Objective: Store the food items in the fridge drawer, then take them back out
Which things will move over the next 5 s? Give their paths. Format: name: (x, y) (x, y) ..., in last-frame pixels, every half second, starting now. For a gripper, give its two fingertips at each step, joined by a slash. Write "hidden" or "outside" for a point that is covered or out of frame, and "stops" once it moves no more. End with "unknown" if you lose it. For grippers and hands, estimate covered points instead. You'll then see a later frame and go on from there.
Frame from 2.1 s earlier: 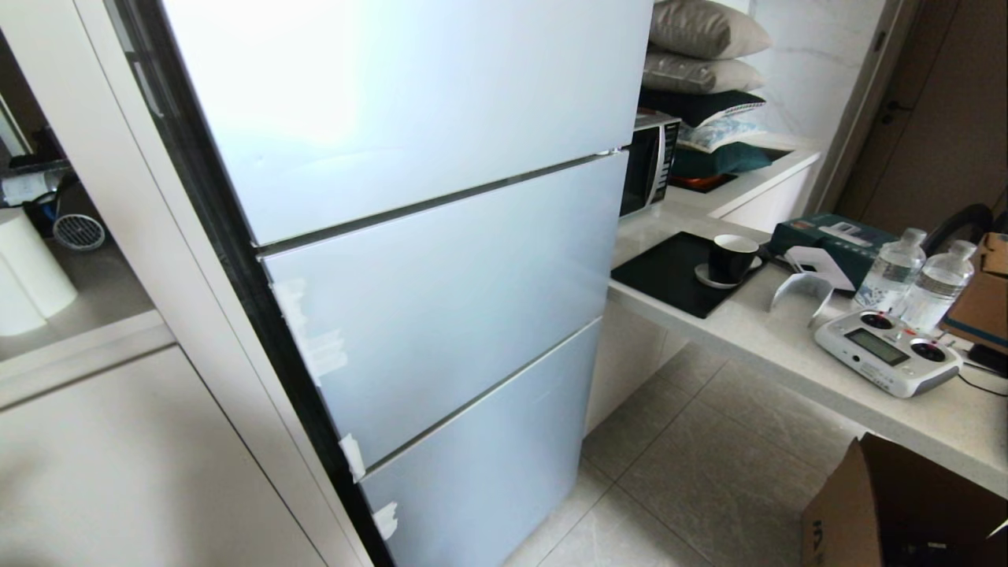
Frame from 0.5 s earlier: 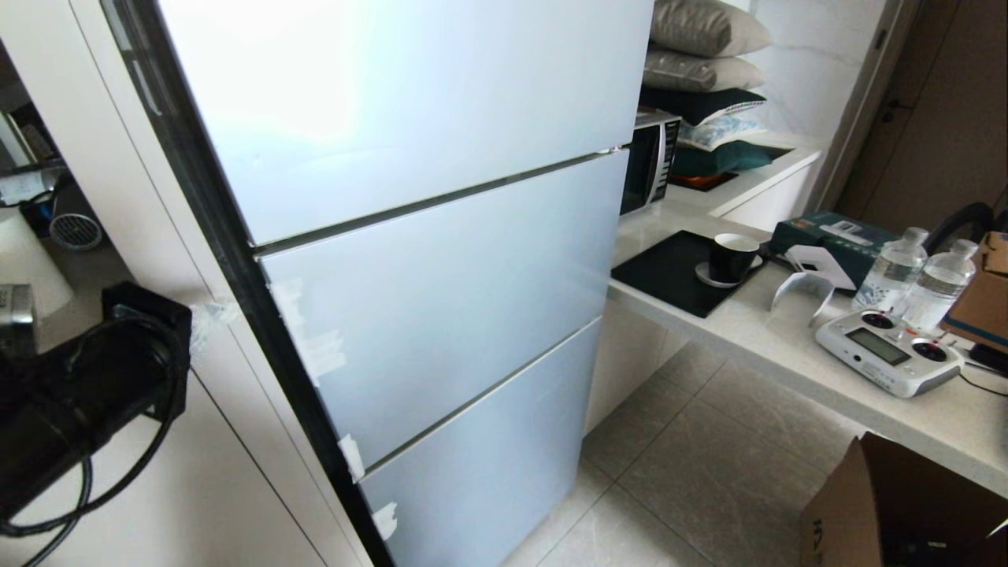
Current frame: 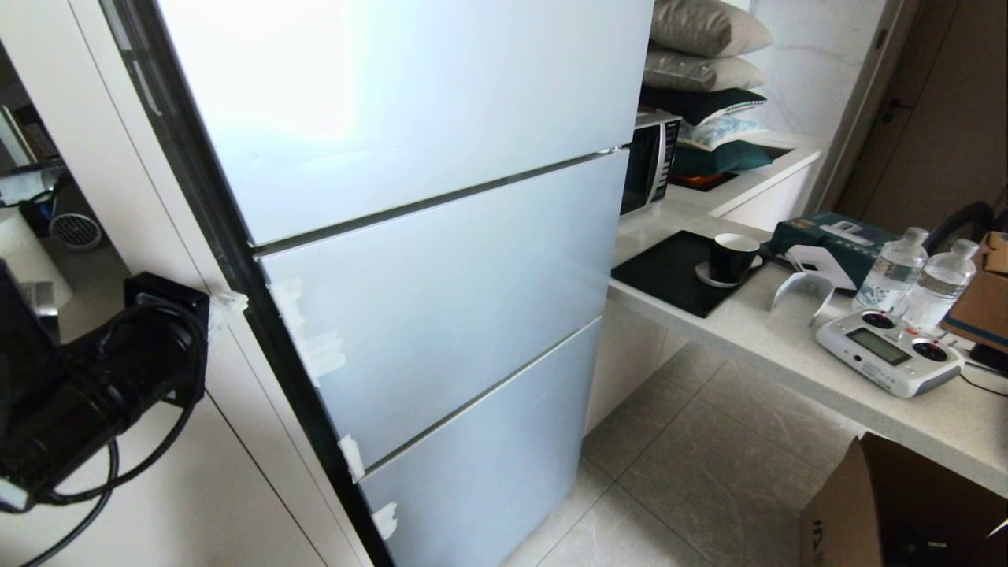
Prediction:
silver fridge door: (457, 296) (457, 296) (457, 296) (457, 296) (465, 301) (474, 313) (484, 324) (575, 357) (680, 383) (784, 347) (795, 309)
left gripper: (244, 296)/(246, 306) (256, 289)/(257, 298) (269, 288)/(271, 298) (275, 293)/(277, 302) (291, 310)/(293, 320) (315, 330)/(317, 340) (339, 350)/(342, 361) (333, 364)/(337, 375) (313, 378)/(318, 389) (228, 401)/(234, 413) (102, 460)/(109, 472)

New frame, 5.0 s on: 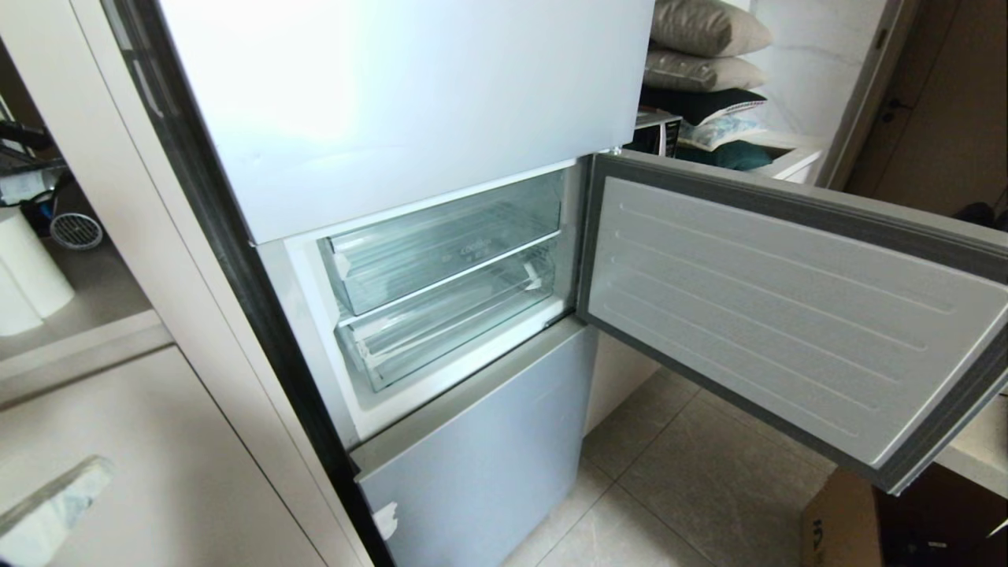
silver fridge door: (795, 309) (796, 306) (794, 311) (811, 318) (839, 325) (866, 333) (915, 348) (970, 365) stops
clear plastic fridge drawer: (452, 317) (452, 317) (452, 317) (472, 315) (504, 312) (537, 310) (635, 320) (756, 335) stops

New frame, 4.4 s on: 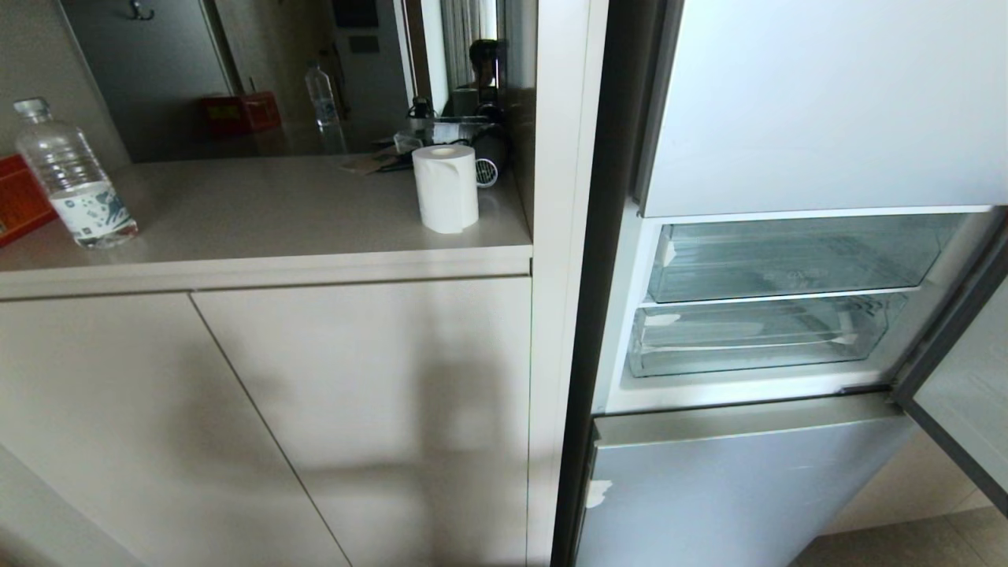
right gripper: outside outside outside (724, 403)/(747, 397) (667, 376)/(711, 368) (649, 376)/(703, 367) (650, 379)/(708, 371) (649, 374)/(709, 367) (644, 363)/(705, 357) (637, 358)/(696, 353) (634, 351)/(692, 348)

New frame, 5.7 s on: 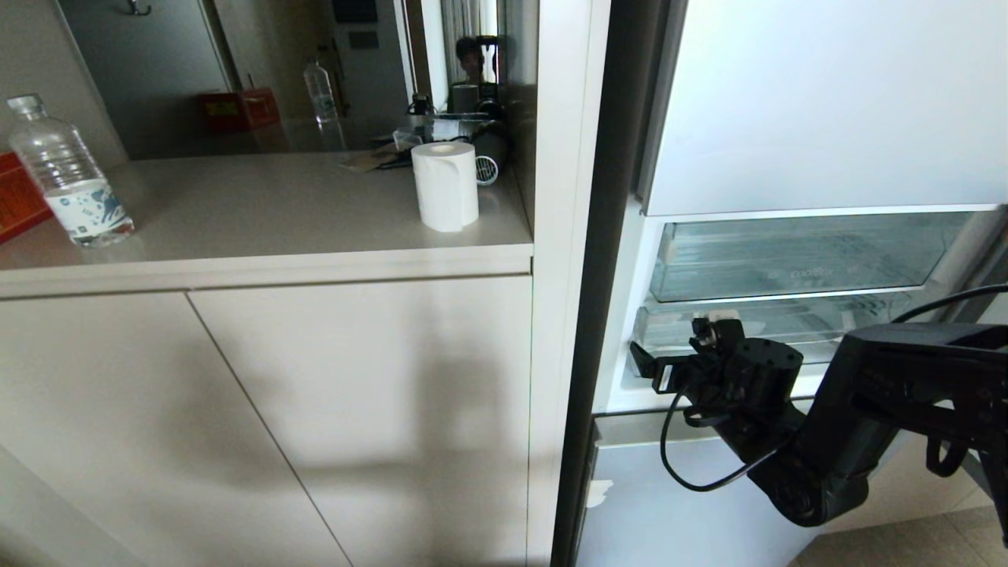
right gripper: (632, 343)/(690, 340) (635, 340)/(683, 337) (638, 336)/(676, 334) (640, 334)/(660, 332) (640, 340)/(648, 338) (641, 348)/(659, 346) (644, 356)/(674, 354) (642, 350)/(691, 350) (639, 339)/(695, 337) (632, 332)/(687, 332) (632, 329)/(684, 328)

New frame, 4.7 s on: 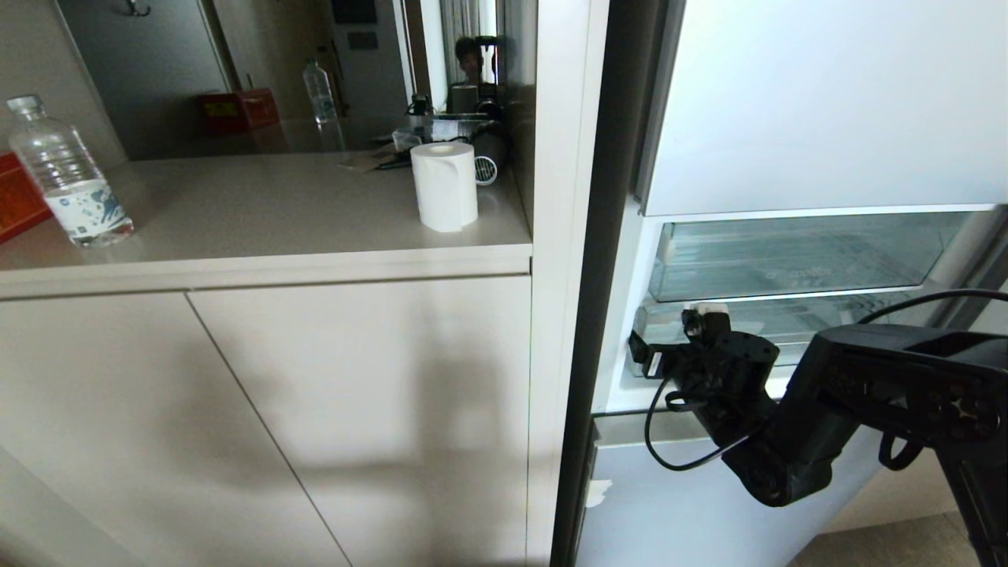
clear plastic fridge drawer: (761, 334) (761, 334) (761, 334) (761, 335) (769, 345) (784, 361) (800, 377) (802, 380) (802, 380) (803, 381) (807, 388)
right gripper: (632, 331)/(685, 329) (633, 328)/(684, 326) (633, 328)/(661, 326) (635, 330)/(645, 329) (644, 348)/(654, 346) (665, 386)/(691, 383) (686, 425)/(729, 420) (736, 404)/(802, 400) (773, 354)/(848, 353) (777, 345)/(821, 347) (770, 369)/(799, 365)

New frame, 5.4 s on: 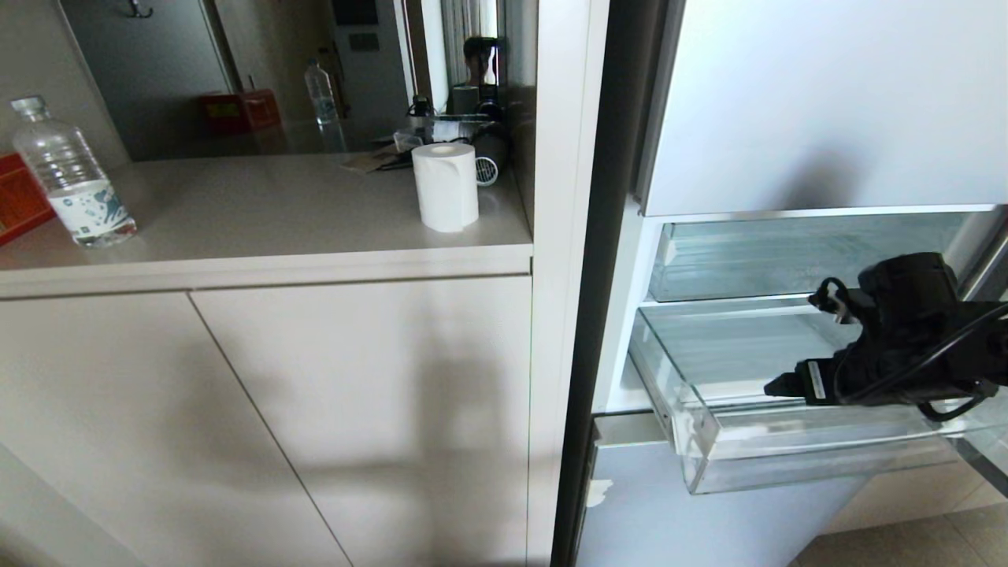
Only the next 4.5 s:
silver fridge door: (980, 359) (980, 359) (980, 359) (980, 359) (980, 359) (980, 359) (980, 359) (961, 350) (902, 325) (821, 310)
clear plastic fridge drawer: (811, 394) (824, 417) (825, 419) (825, 419) (825, 419) (825, 419) (825, 419) (783, 406) (653, 369) (532, 361)
right gripper: (764, 389)/(781, 380) (803, 409)/(815, 401) (825, 421)/(835, 413) (847, 375)/(855, 370) outside outside outside outside outside outside

